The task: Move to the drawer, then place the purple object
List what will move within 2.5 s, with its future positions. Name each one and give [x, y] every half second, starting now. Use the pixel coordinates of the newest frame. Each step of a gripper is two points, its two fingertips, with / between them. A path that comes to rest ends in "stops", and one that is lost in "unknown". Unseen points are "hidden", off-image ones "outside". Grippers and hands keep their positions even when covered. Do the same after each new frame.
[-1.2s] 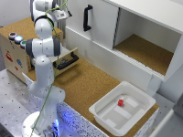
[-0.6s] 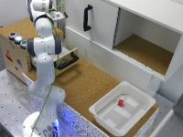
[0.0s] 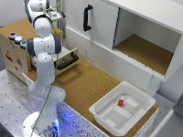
gripper: [49, 26]/[43, 28] [49, 25]/[46, 26] [51, 29]/[47, 30] [54, 36]/[51, 37] [56, 44]/[52, 44] [57, 48]/[54, 49]

